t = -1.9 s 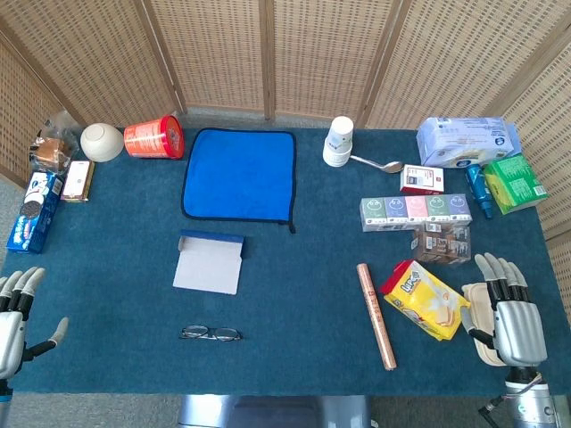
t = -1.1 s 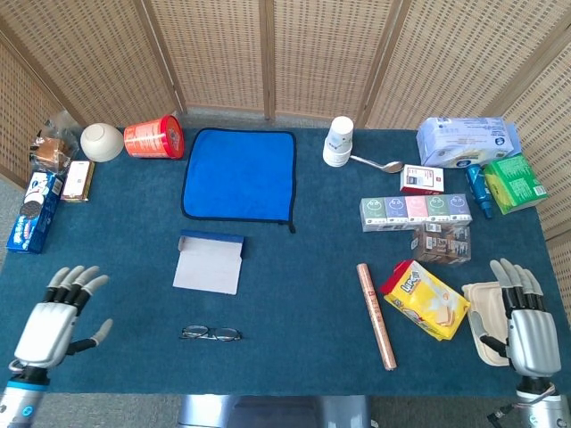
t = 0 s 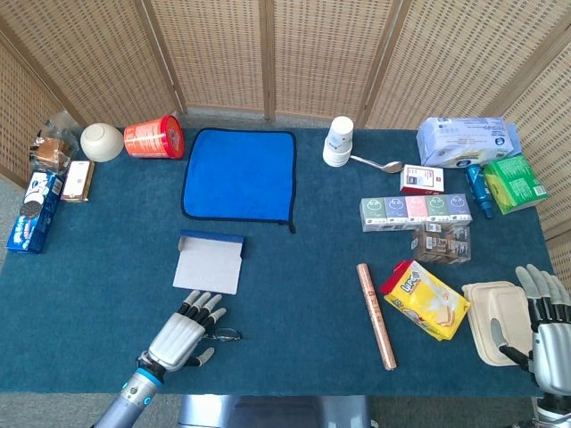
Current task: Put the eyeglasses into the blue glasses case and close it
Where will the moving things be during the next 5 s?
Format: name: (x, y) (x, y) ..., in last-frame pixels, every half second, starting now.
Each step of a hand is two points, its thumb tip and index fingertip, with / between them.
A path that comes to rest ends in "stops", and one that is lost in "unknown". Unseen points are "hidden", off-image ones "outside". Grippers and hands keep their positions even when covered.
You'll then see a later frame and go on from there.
dark-framed eyeglasses: (211, 333) (211, 333) (210, 333) (208, 333) (200, 334) (187, 324) (172, 292) (185, 280) (194, 271) stops
left robot hand: (212, 350)/(224, 310) (221, 340)/(230, 311) (221, 338)/(228, 318) (217, 336)/(224, 323) (211, 333)/(216, 325) (198, 322)/(202, 315) (183, 290)/(186, 283) (196, 279)/(200, 266) (207, 275)/(218, 239) (205, 276)/(214, 235) (183, 296)/(190, 253)
right robot hand: (494, 320)/(518, 268) (505, 325)/(534, 273) (509, 326)/(540, 275) (513, 328)/(544, 277) (515, 329)/(547, 279) (515, 330)/(548, 279) (515, 329)/(548, 278) (517, 330)/(552, 280) (522, 333)/(559, 282) (520, 333)/(557, 282) (517, 331)/(552, 280)

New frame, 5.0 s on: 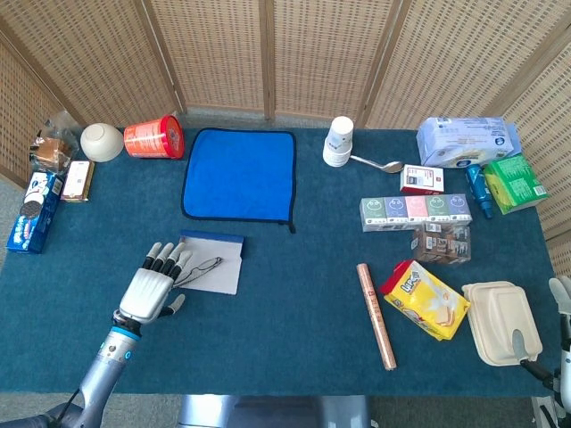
dark-framed eyeglasses: (195, 272) (195, 272) (194, 271) (193, 268) (193, 267) (193, 266) (198, 263) (206, 256) (210, 249) stops
left robot hand: (183, 296)/(190, 253) (183, 289)/(188, 246) (184, 278)/(186, 234) (177, 271)/(178, 228) (175, 271)/(175, 227) (168, 273)/(169, 230) (175, 261)/(175, 218) (186, 250)/(185, 206) (191, 243)/(190, 200) (197, 258)/(197, 211) (203, 265)/(205, 221)
right robot hand: (517, 331)/(552, 280) (520, 332)/(555, 281) (521, 333)/(557, 282) (519, 333)/(556, 282) (520, 334)/(557, 283) (521, 335)/(558, 284) (527, 339)/(566, 289) (532, 343)/(569, 294) stops

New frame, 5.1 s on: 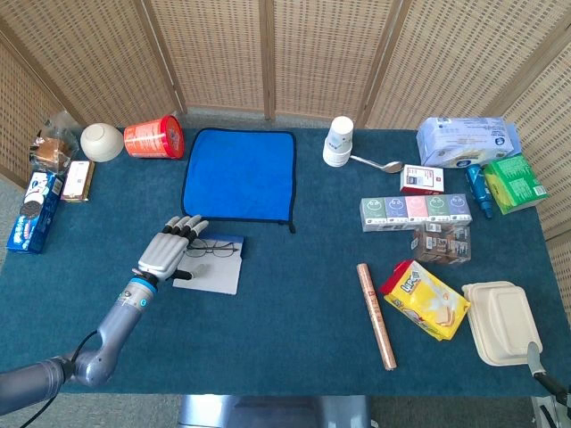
dark-framed eyeglasses: (210, 249) (210, 249) (215, 260) (216, 261) (224, 274) (201, 287) (194, 295) (186, 307) (184, 309) (185, 315) (186, 325)
blue glasses case with grey lining: (209, 262) (209, 262) (217, 273) (218, 275) (219, 286) (199, 302) (192, 310) (184, 323) (182, 325) (183, 331) (186, 341)
left robot hand: (204, 266)/(207, 223) (215, 264)/(219, 222) (226, 272)/(235, 233) (241, 273)/(253, 235) (253, 297)/(270, 259) (227, 308)/(243, 267) (219, 319)/(234, 277) (210, 332)/(225, 288) (189, 328)/(200, 284) (190, 341)/(205, 296) (198, 352)/(214, 306)
right robot hand: (532, 343)/(569, 294) (538, 345)/(569, 297) (541, 349)/(569, 300) (545, 351)/(569, 302) (549, 353)/(569, 304) (543, 352)/(569, 303) (540, 351)/(569, 302) (538, 350)/(569, 300) (525, 341)/(567, 292) (529, 343)/(569, 294) (534, 348)/(569, 299)

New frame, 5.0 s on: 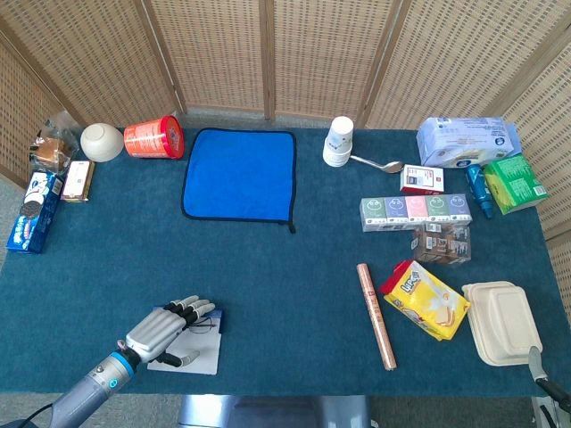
dark-framed eyeglasses: (186, 325) (186, 325) (186, 325) (185, 329) (178, 337) (176, 341) (177, 344) (178, 349) (177, 352) stops
blue glasses case with grey lining: (186, 341) (186, 341) (186, 341) (181, 346) (172, 353) (170, 357) (172, 361) (173, 366) (174, 370) stops
left robot hand: (198, 352)/(214, 306) (205, 344)/(221, 299) (219, 354)/(239, 309) (219, 367)/(241, 323) (205, 369)/(226, 323) (187, 358)/(205, 310) (174, 365)/(190, 318) (180, 373)/(197, 325) (180, 378)/(195, 330) (170, 378)/(182, 329) (166, 377)/(176, 328)
right robot hand: (534, 348)/(569, 299) (538, 350)/(569, 301) (542, 353)/(569, 304) (543, 354)/(569, 305) (541, 353)/(569, 304) (533, 349)/(569, 300) (528, 347)/(569, 297) (535, 350)/(569, 300) (538, 351)/(569, 301) (535, 350)/(569, 300) (534, 348)/(569, 298)

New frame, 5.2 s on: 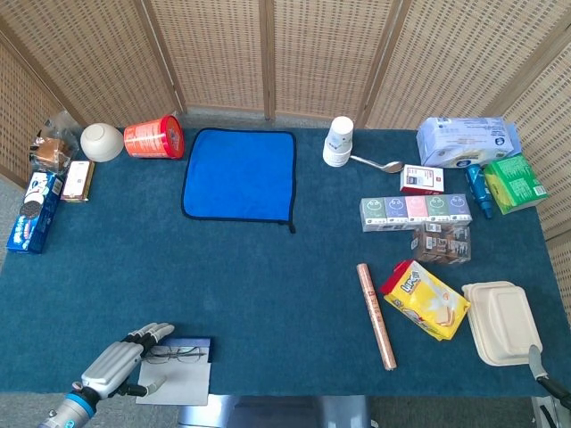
left robot hand: (164, 377)/(173, 328) (152, 372)/(156, 321) (139, 380)/(140, 328) (125, 393)/(129, 343) (108, 411)/(114, 361) (104, 414)/(112, 368) (112, 406)/(123, 364) (119, 399)/(133, 361) (126, 399)/(142, 362) (137, 400)/(153, 364) (146, 395)/(160, 361)
right robot hand: (534, 347)/(569, 297) (516, 339)/(551, 288) (498, 326)/(525, 274) (480, 319)/(498, 265) (465, 317)/(474, 263) (466, 319)/(475, 265) (482, 323)/(496, 269) (499, 328)/(518, 274) (513, 334)/(537, 280) (526, 339)/(553, 286) (536, 344)/(564, 291)

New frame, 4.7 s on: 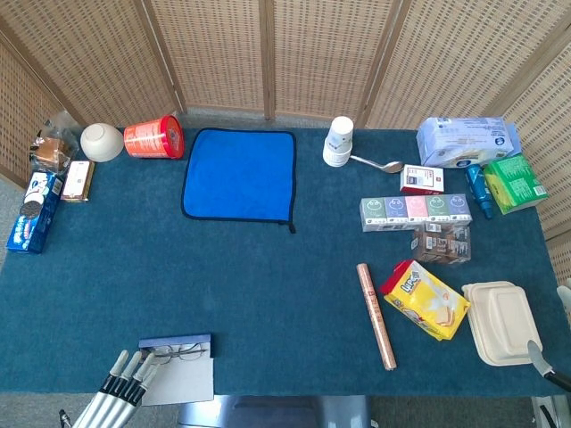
dark-framed eyeglasses: (176, 352) (182, 345) (188, 337) (194, 329) (198, 324) stops
blue glasses case with grey lining: (176, 369) (182, 361) (189, 350) (196, 338) (201, 328) (204, 328) (207, 333) stops
left robot hand: (141, 400)/(157, 365) (149, 392)/(162, 358) (156, 382)/(166, 346) (166, 372)/(170, 333) (172, 363)/(172, 320) (170, 353)/(165, 310) (164, 349)/(158, 306) (143, 352)/(132, 307) (132, 354)/(118, 304) (161, 344)/(157, 291) (196, 332)/(203, 280)
right robot hand: (531, 342)/(559, 288) (539, 346)/(568, 292) (548, 349)/(569, 296) (556, 352)/(569, 300) (562, 355)/(569, 303) (568, 358)/(569, 305) (569, 360)/(569, 308) (561, 358)/(569, 305) (553, 354)/(569, 301) (557, 354)/(569, 301) outside

